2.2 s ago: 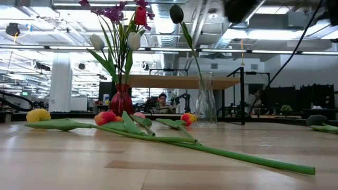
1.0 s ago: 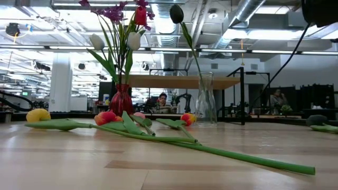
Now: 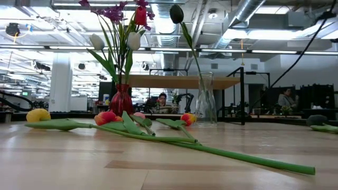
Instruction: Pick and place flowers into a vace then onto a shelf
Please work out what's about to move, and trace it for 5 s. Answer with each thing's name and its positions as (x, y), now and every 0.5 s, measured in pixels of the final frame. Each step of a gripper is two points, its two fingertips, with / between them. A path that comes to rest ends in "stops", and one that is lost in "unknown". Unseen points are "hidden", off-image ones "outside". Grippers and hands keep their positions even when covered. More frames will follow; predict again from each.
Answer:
black tulip: (194, 55) (194, 55) (194, 55) (194, 55) (194, 55) (199, 53) stops
dark red tulip: hidden (184, 13) (211, 12) (222, 16) (221, 25) (218, 44) (218, 54) stops
robot's right gripper: outside outside outside (218, 8)/(218, 8) (211, 17)/(212, 18) (219, 36)/(223, 42) (234, 49)/(238, 56) (282, 72)/(291, 76) (277, 65)/(286, 69) (277, 47)/(286, 54) (329, 75)/outside

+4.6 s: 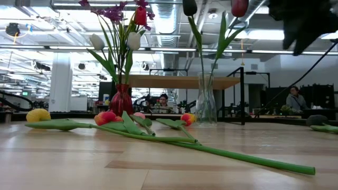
black tulip: (327, 126) (327, 126) (327, 126) (327, 126) (323, 126) (319, 125) (311, 110) (285, 51) (304, 26) (277, 61) (270, 54)
robot's right gripper: (287, 49)/(296, 55) (336, 84)/outside outside outside outside outside outside (277, 56)/(277, 56) outside outside outside

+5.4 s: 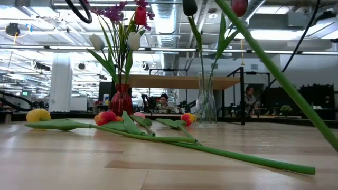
black tulip: (261, 54) (265, 52) (255, 59) (252, 52) (249, 37) hidden hidden hidden hidden (201, 11) (195, 18)

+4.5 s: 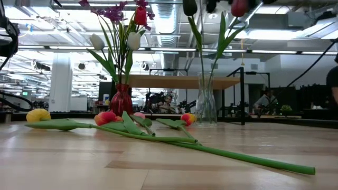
black tulip: (201, 11) (195, 18) (191, 24) (198, 27) (208, 30) (208, 34) (209, 42) (211, 53) (213, 64) stops
robot's right gripper: outside outside (173, 5)/(173, 5) (184, 8)/(184, 8) (204, 6)/(204, 6) (201, 7)/(201, 7) (201, 9)/(199, 14) (208, 23)/(203, 34) (214, 33)/(213, 42) (215, 3)/(213, 11) outside

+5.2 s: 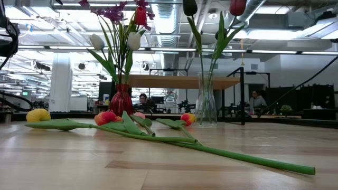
robot's right gripper: outside outside outside outside (170, 60)/(177, 80) (133, 129)/(144, 139) (124, 163)/(136, 164) (111, 140)/(121, 142) (98, 122)/(107, 125) (103, 125)/(112, 126) (108, 127)/(116, 128)

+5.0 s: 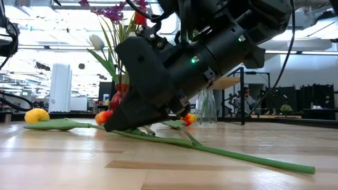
yellow tulip: (93, 127) (94, 127) (94, 127) (94, 127) (93, 127) (85, 126) (66, 125) (53, 86) (32, 43) hidden hidden
red-orange tulip: (177, 142) (180, 143) (183, 144) stops
robot's right gripper: (108, 127)/(116, 128) (117, 137)/(125, 138) (118, 143)/(126, 142) (122, 150)/(130, 148) (130, 151)/(131, 150) (117, 140)/(117, 140) (110, 126)/(110, 126) (89, 83)/(89, 83) (82, 15)/(82, 15) outside outside

